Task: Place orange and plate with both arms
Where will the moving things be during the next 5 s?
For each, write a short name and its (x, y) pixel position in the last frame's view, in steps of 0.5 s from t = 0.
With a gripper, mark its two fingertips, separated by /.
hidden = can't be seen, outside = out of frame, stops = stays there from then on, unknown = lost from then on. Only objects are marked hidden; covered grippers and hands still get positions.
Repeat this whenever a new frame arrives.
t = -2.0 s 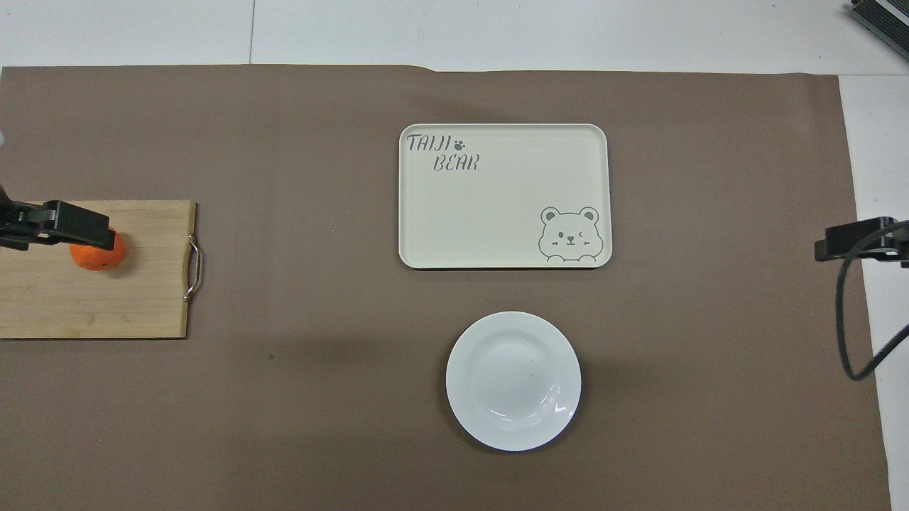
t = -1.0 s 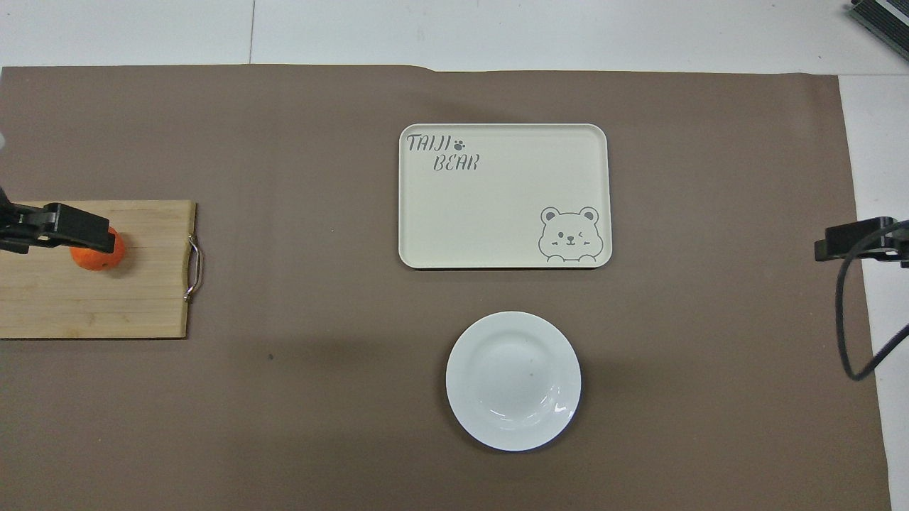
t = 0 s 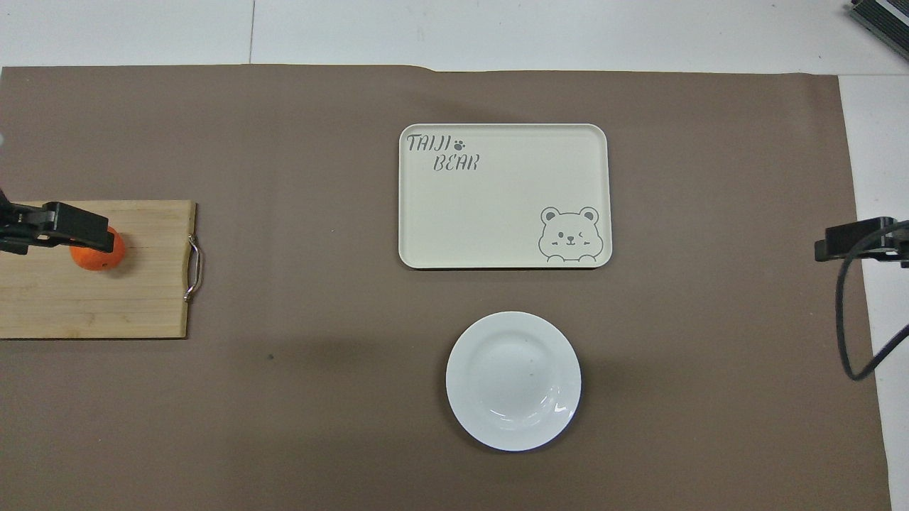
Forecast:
orange: (97, 247) (97, 247) (97, 247) (97, 247) (97, 247) (97, 247) (97, 247) (100, 226) (140, 209) (223, 210) (331, 240)
robot's left gripper: (107, 241)/(26, 242) (97, 236)/(17, 241) (81, 219)/(10, 224) (86, 218)/(23, 222) (106, 226)/(49, 231) (117, 236)/(64, 241) (124, 241)/(81, 244) (126, 218)/(80, 219) (169, 200)/(121, 202) (258, 203)/(209, 207) (365, 233)/(316, 242)

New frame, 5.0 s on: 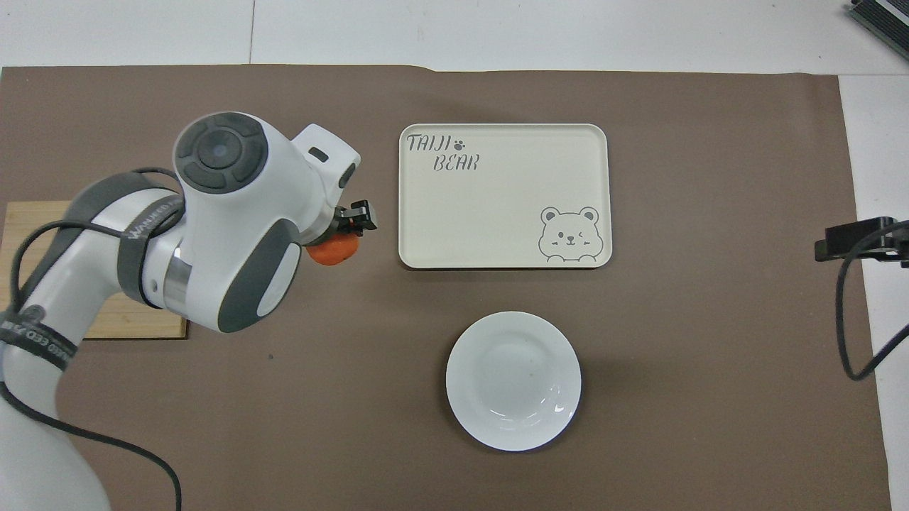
orange: (331, 240) hidden hidden hidden (506, 365) stops
robot's left gripper: (359, 231)/(310, 239) (464, 298)/(416, 308) (516, 357)/(471, 362) (529, 362)/(478, 370) (476, 299)/(421, 309) (366, 236)/(311, 241) (241, 224)/(180, 221) (162, 225)/(89, 220) (128, 238)/(49, 233) stops
robot's right gripper: (901, 259)/(821, 252) (901, 259)/(821, 252) (901, 259)/(821, 252) (901, 259)/(821, 252) (901, 259)/(821, 252) (901, 259)/(821, 252) (901, 259)/(821, 252) (899, 257)/(818, 251) (790, 254)/(727, 248) (667, 272)/(622, 268) (623, 297)/(590, 294)

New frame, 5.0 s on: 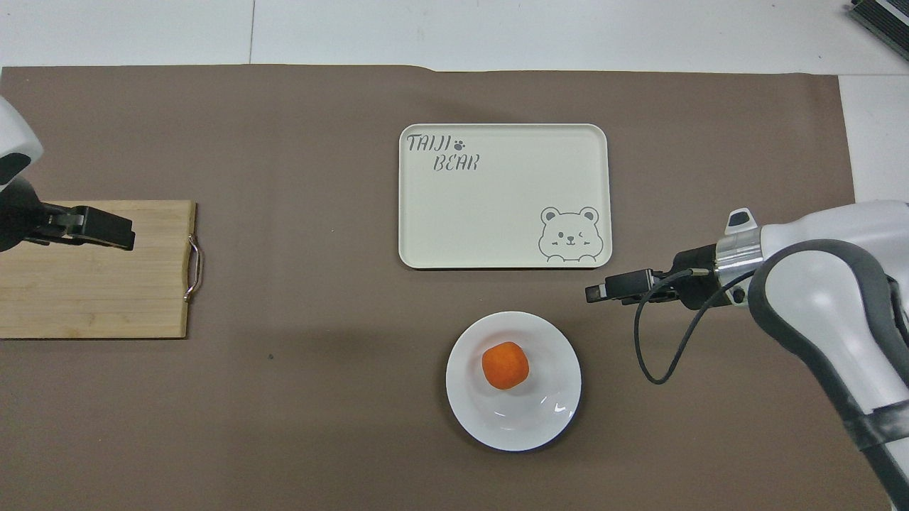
orange: (506, 365) (506, 365) (506, 365) (506, 365) (506, 365) (500, 352) (482, 334) (460, 337) (460, 271) (482, 212) (476, 190)
white round plate: (513, 380) (513, 380) (513, 380) (513, 380) (513, 380) (509, 377) (498, 359) (487, 324) (489, 262) (508, 198) (502, 183)
robot's right gripper: (620, 298)/(588, 295) (601, 322)/(574, 321) (591, 343)/(566, 341) (571, 356)/(544, 354) (570, 367)/(545, 365) (556, 370)/(550, 369) (547, 356)/(546, 356) (536, 321)/(535, 321) (538, 265)/(537, 264) (560, 204)/(559, 203) (553, 182)/(552, 182)

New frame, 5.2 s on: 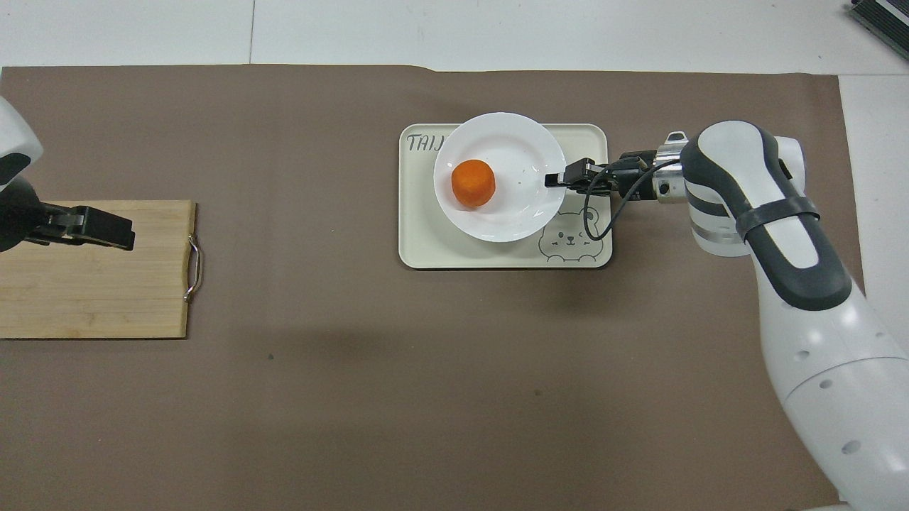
orange: (473, 182) (466, 196) (471, 200) stops
robot's right gripper: (547, 184)/(546, 183) (537, 191)/(537, 191) (542, 196)/(541, 196) (559, 200)/(541, 192) (611, 190)/(580, 179) (699, 180)/(650, 173) (777, 196)/(719, 191) (853, 217)/(787, 210) (904, 236)/(831, 230) (901, 255)/(828, 250) (907, 251)/(828, 247)

